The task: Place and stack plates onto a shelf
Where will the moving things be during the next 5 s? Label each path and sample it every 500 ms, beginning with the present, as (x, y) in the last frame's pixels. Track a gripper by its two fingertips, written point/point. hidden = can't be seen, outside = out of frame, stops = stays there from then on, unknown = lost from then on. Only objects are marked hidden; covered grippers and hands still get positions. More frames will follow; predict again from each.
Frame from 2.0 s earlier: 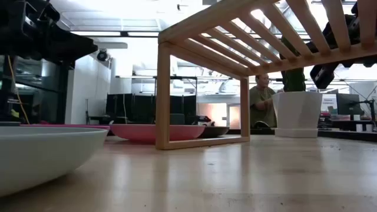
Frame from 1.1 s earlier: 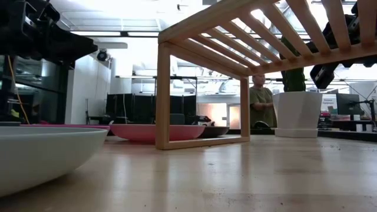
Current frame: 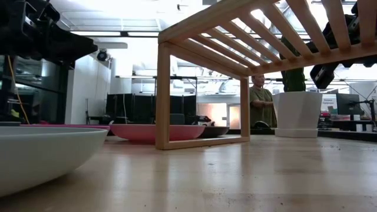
black plate: (203, 131) (203, 131) (203, 131) (203, 131) (203, 131) (203, 131) (203, 131) (203, 131) (203, 128) (203, 123) (213, 88)
robot's right gripper: (301, 53)/(301, 53) (301, 53)/(301, 53) (297, 22)/(297, 22) outside outside (212, 47)/(215, 49) (222, 97)/(236, 101) (223, 123)/(236, 125) (223, 137)/(236, 139) (228, 133)/(229, 133) (225, 94)/(225, 94)

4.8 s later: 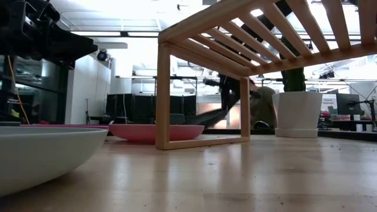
black plate: (203, 120) (228, 39) hidden hidden hidden hidden hidden hidden hidden hidden hidden
robot's left gripper: (97, 47)/(93, 42) (97, 47)/(93, 42) (97, 47)/(93, 42) (97, 47)/(93, 42) (97, 47)/(93, 42) (97, 47)/(93, 42) (97, 47)/(93, 42) (97, 47)/(93, 42) (97, 47)/(93, 42) (97, 34)/(93, 28) outside
robot's right gripper: (226, 114)/(226, 114) (224, 51)/(224, 51) outside outside outside outside outside outside/(308, 3) (211, 9)/(214, 20) (205, 4)/(207, 17) outside/(206, 13)

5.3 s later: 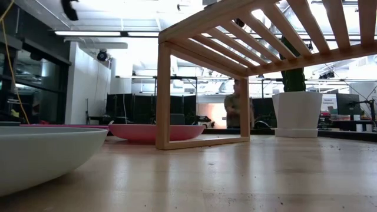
magenta plate: (65, 131) (65, 131) (65, 131) (65, 131) (65, 131) (64, 130) (81, 104) (122, 42) (173, 4) hidden (253, 12)
robot's left gripper: outside (111, 34)/(115, 28) (71, 92)/(78, 91) (52, 116)/(58, 117) (51, 128)/(55, 130) (49, 130)/(51, 131) (52, 109)/(52, 109) (86, 47)/(86, 47) (155, 15)/(155, 15) (202, 24)/(202, 24) (217, 29)/(218, 28)
robot's right gripper: outside/(205, 10) outside/(204, 8) outside/(204, 9) outside/(205, 10) outside/(205, 10) outside/(205, 11) outside/(205, 11) outside outside outside outside

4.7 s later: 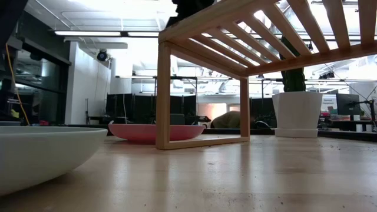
magenta plate: hidden (253, 12) (252, 13) (252, 13) (252, 13) (252, 13) (251, 11) (258, 10) (265, 11) (265, 11) (271, 13)
robot's left gripper: (213, 27)/(213, 27) (217, 29)/(218, 28) (186, 24)/(187, 23) outside outside stops
robot's right gripper: outside outside outside outside outside outside (167, 7)/(167, 7) (183, 35)/(183, 35) (195, 14)/(195, 14) outside (284, 44)/(284, 44)

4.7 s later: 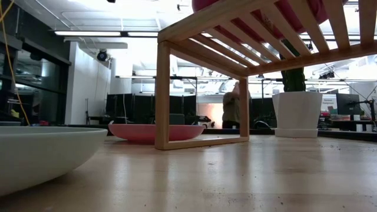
magenta plate: (265, 11) (275, 14) (285, 16) stops
light pink plate: (157, 132) (157, 132) (157, 132) (157, 132) (157, 132) (157, 132) (157, 132) (156, 132) (150, 128) (144, 124) (142, 47)
robot's left gripper: outside outside outside outside outside (137, 52)/(141, 47) (115, 105)/(127, 102) (117, 121)/(130, 115) (116, 132)/(130, 127) (115, 127)/(116, 127) (117, 58)/(117, 58)
robot's right gripper: (278, 30)/(278, 30) (282, 46)/(282, 46) outside outside outside outside outside outside outside outside outside

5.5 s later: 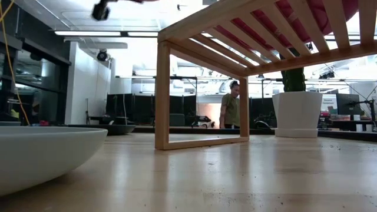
robot's left gripper: (144, 0)/(144, 0) outside outside outside outside outside outside outside outside (129, 2)/outside (122, 91)/(122, 91)
robot's right gripper: outside outside outside outside outside outside outside outside (218, 0)/(218, 0) (170, 29)/(170, 29) outside

